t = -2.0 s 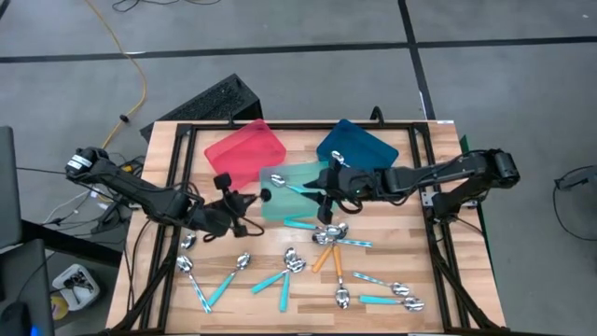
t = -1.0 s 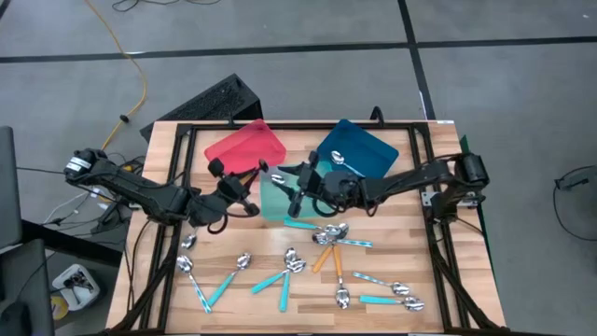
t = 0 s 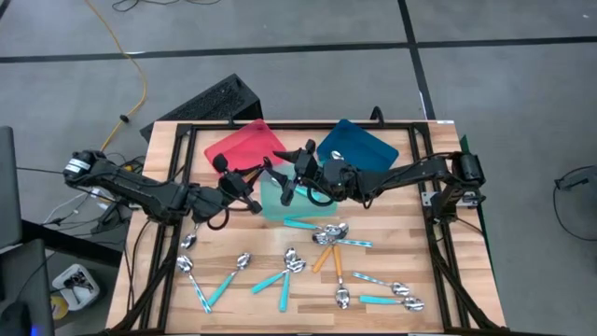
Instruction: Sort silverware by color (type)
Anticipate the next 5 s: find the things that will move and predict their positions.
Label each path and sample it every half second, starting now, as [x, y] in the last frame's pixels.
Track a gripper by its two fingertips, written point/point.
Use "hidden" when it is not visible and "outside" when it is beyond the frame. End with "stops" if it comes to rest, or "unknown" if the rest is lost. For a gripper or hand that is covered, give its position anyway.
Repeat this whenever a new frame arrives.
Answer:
orange-handled spoon: [252, 170] [255, 173] [255, 175] [285, 175] [293, 181] [301, 187] stops
robot's left gripper: [261, 167]/[262, 168] [262, 170]/[263, 171] [260, 173]/[260, 174] [260, 173]/[260, 174] [262, 175]/[262, 175] [266, 190]/[266, 190] [266, 194]/[267, 199] [264, 194]/[264, 200] stops
robot's right gripper: [266, 167]/[274, 152] [267, 168]/[275, 154] [271, 172]/[280, 160] [274, 171]/[282, 162] [277, 173]/[278, 170] [289, 190]/[291, 184] [309, 184]/[310, 172] [306, 187]/[306, 176] [304, 189]/[304, 179] stops

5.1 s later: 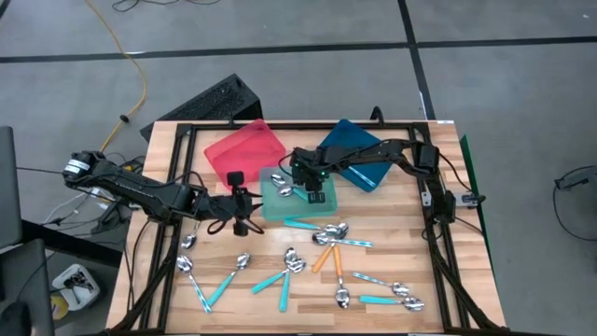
orange-handled spoon: [304, 189] [304, 189] [303, 182] [303, 183] [303, 183] [303, 183] [303, 184] [301, 183] [289, 173] [263, 151] [250, 142]
robot's left gripper: [261, 196]/[262, 202] [262, 197]/[262, 203] [262, 197]/[262, 203] [262, 197]/[262, 203] [261, 198]/[262, 204] [261, 198]/[261, 204] [261, 198]/[261, 204] [260, 202]/[261, 208] [248, 200]/[249, 206] [235, 202]/[235, 209] [234, 205]/[234, 213]
robot's right gripper: [306, 187]/[306, 181] [309, 187]/[308, 182] [308, 184]/[308, 182] [307, 184]/[307, 184] [300, 186]/[300, 177] [300, 188]/[301, 180] [301, 185]/[302, 183] [300, 182]/[300, 180] [288, 180]/[289, 178] [252, 154]/[253, 151] [248, 146]/[248, 143]

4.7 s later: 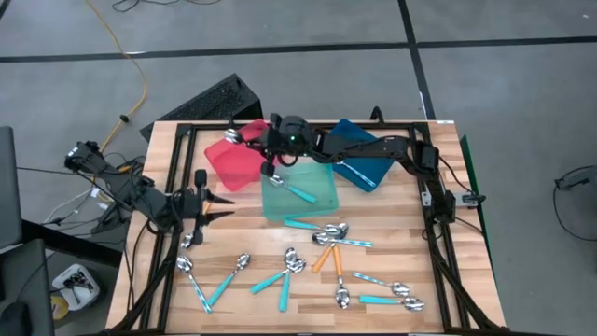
orange-handled spoon: [252, 142] [249, 142] [248, 144] [251, 149] [254, 153] stops
robot's left gripper: [234, 204]/[234, 211] [234, 205]/[234, 213] [234, 205]/[234, 213] [234, 205]/[234, 213] [234, 205]/[234, 213] [234, 206]/[233, 213] [234, 203]/[234, 211] [238, 214]/[238, 219] [245, 220]/[245, 220] [244, 214]/[244, 214] [237, 206]/[237, 206]
robot's right gripper: [247, 143]/[248, 141] [247, 143]/[248, 140] [245, 146]/[246, 144] [249, 152]/[250, 149] [252, 156]/[252, 152] [250, 157]/[252, 149] [270, 140]/[272, 131] [320, 155]/[322, 145] [320, 167]/[321, 156] [330, 189]/[331, 178] [358, 219]/[360, 209]

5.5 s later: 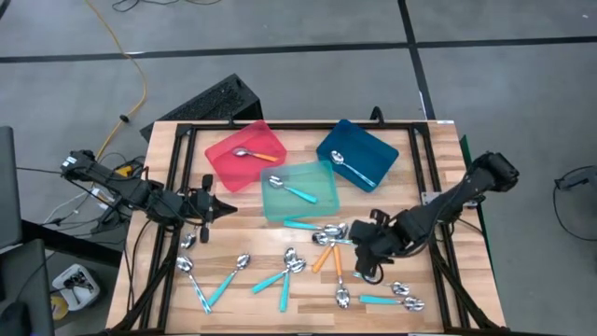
robot's right gripper: [355, 251]/[358, 242] [348, 257]/[352, 246] [346, 261]/[351, 248] [334, 269]/[343, 258] [337, 266]/[346, 256] [334, 260]/[341, 251] [347, 246]/[350, 235] [352, 244]/[354, 233] [350, 245]/[351, 234] [350, 243]/[350, 240] [348, 244]/[348, 241]

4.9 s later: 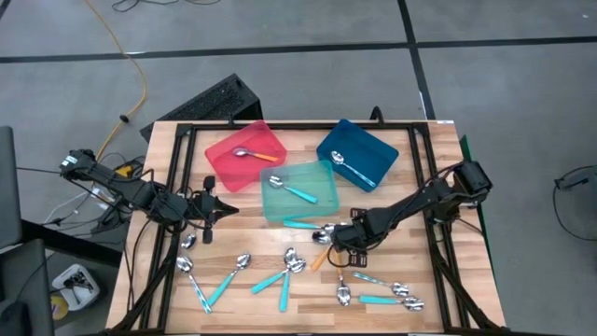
spoon with blue-and-white patterned handle: [341, 239] [335, 231] [343, 189] [354, 158] [359, 148] [359, 150] [359, 152] [358, 155] stops
robot's right gripper: [350, 244]/[350, 242] [343, 236]/[343, 233] [350, 193]/[351, 191] [360, 164]/[361, 162] [366, 154]/[367, 152] [366, 163]/[367, 161] [363, 156]/[364, 154] [362, 163]/[363, 162] stops

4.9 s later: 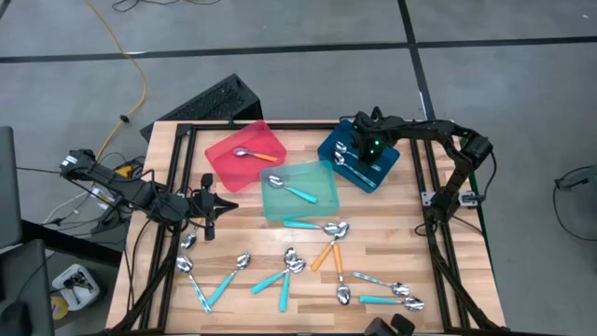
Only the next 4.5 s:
robot's right gripper: [361, 164]/[363, 162] [361, 164]/[363, 162] [362, 165]/[363, 163] [362, 166]/[364, 163] [360, 166]/[365, 160] [347, 154]/[351, 147] [322, 195]/[322, 185] [307, 239]/[307, 228] [293, 243]/[294, 233] [316, 249]/[320, 240]

